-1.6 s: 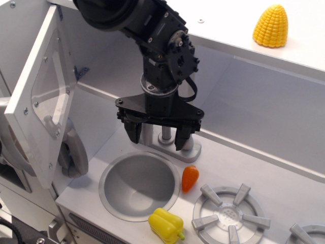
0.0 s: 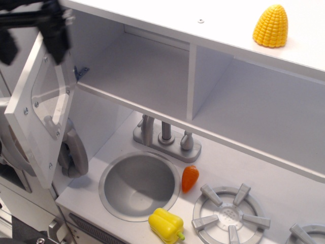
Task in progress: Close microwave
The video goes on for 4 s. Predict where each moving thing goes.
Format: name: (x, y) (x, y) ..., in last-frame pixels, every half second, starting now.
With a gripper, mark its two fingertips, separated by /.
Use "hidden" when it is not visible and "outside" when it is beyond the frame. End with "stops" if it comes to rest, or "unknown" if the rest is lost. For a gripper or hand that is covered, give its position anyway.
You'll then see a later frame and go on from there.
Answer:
white microwave door with gray handle: (44, 97) (51, 98) (57, 100) (78, 95) (107, 84) (107, 84) (109, 83) (115, 78) (126, 67)
black robot gripper: (8, 64)/(59, 64) (21, 75)/(73, 75) (35, 87)/(87, 87) (63, 84)/(117, 81) (100, 71)/(158, 65) (46, 87)/(96, 85) (32, 96)/(75, 97) (73, 91)/(111, 91) (97, 78)/(136, 76)

